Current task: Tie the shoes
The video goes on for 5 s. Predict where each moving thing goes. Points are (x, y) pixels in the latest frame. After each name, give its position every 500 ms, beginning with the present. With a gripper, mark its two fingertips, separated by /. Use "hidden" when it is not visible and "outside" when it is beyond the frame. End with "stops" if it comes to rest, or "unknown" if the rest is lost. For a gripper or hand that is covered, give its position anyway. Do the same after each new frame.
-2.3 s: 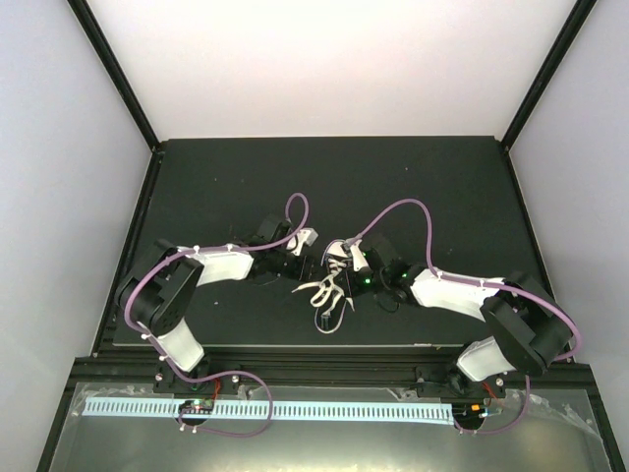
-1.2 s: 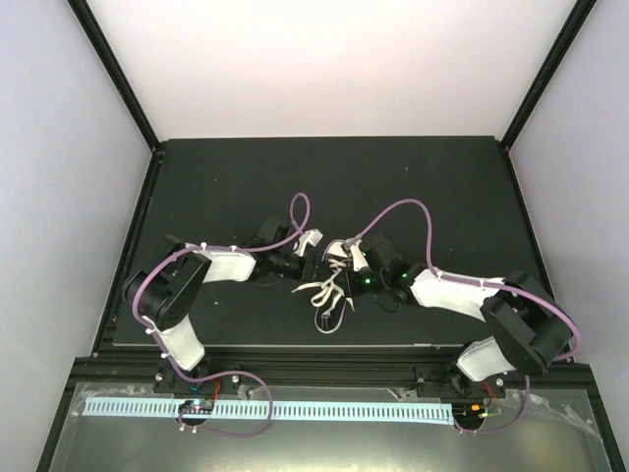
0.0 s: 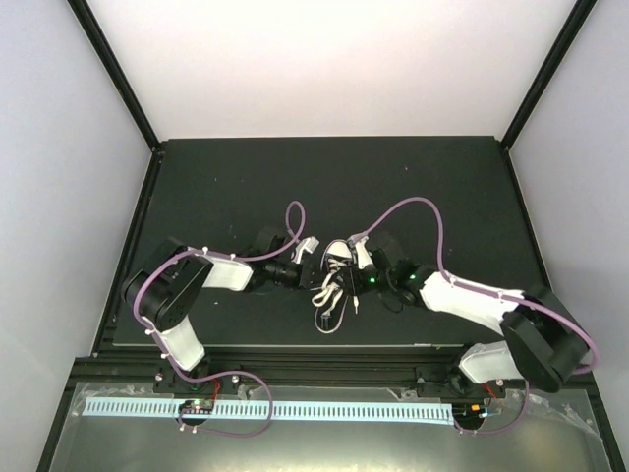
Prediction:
left gripper: (325, 280)/(323, 286) (325, 280)/(323, 285) (323, 279)/(322, 284) (323, 279)/(322, 284) (323, 279)/(322, 284) (321, 278)/(320, 282) (317, 277)/(316, 280) (312, 276)/(310, 279) (321, 277)/(317, 282) (330, 278)/(324, 285) (344, 277)/(337, 285)
right gripper: (333, 278)/(336, 287) (319, 280)/(322, 287) (297, 280)/(301, 285) (299, 279)/(304, 283) (313, 278)/(315, 285) (331, 278)/(332, 283) (351, 275)/(351, 279) (361, 271)/(361, 275) (358, 264)/(358, 272) (355, 258)/(356, 268) (356, 280)/(359, 290)

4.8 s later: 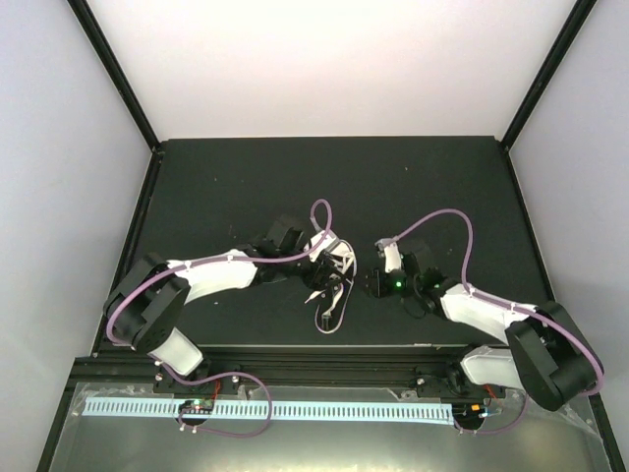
left gripper: (342, 277)/(335, 285) (346, 276)/(340, 284) (343, 276)/(338, 283) (342, 276)/(337, 283) (342, 276)/(337, 283) (338, 273)/(333, 279) (326, 274)/(325, 280) (325, 274)/(324, 279) (326, 271)/(325, 276) stops
right gripper: (360, 278)/(362, 289) (350, 281)/(353, 291) (344, 281)/(348, 290) (347, 282)/(350, 289) (357, 283)/(360, 291) (367, 279)/(367, 285) (357, 275)/(358, 284) (358, 276)/(359, 283) (361, 273)/(362, 281) stops

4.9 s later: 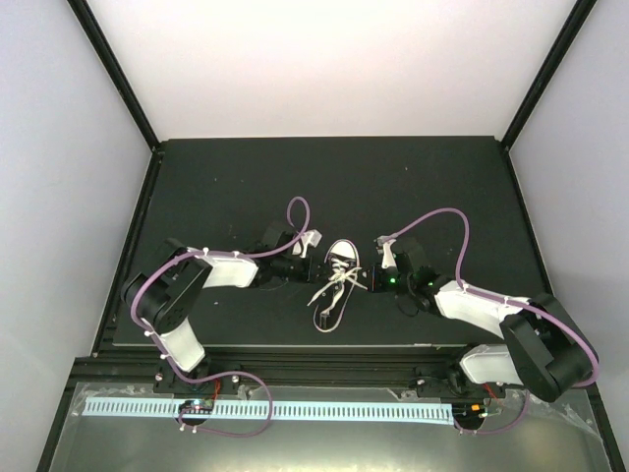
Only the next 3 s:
left gripper: (329, 269)/(328, 275) (325, 269)/(324, 273) (313, 267)/(313, 272) (304, 266)/(304, 272) (304, 245)/(302, 255) (261, 225)/(261, 240) (213, 217)/(219, 238)
right gripper: (362, 271)/(363, 278) (366, 269)/(366, 275) (369, 267)/(368, 273) (372, 270)/(371, 276) (360, 256)/(361, 266) (393, 228)/(391, 243) (437, 208)/(431, 228)

